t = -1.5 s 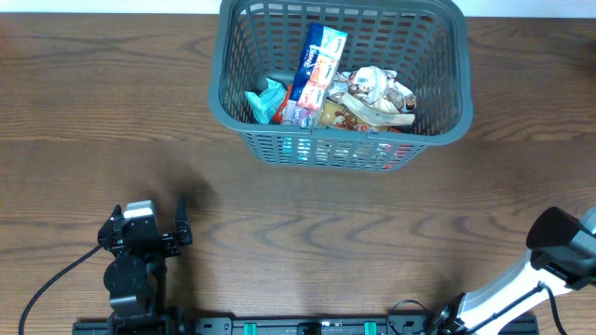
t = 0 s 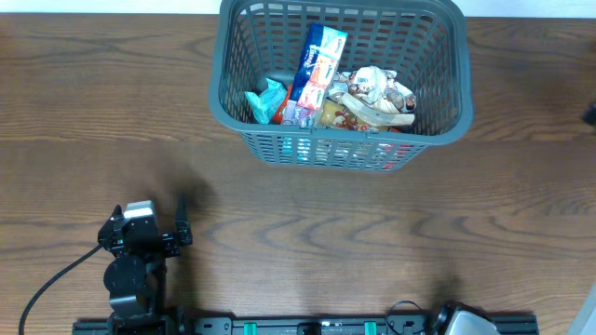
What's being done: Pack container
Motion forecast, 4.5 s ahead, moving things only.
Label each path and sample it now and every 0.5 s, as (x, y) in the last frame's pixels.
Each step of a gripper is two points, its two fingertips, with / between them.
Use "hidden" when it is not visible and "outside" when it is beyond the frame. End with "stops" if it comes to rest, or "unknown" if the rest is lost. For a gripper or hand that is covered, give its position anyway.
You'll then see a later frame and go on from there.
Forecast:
robot's right gripper: outside (490, 111)/(551, 122) (454, 163)/(510, 166) (434, 175)/(488, 175) (428, 183)/(478, 183) (424, 185)/(473, 186) stops

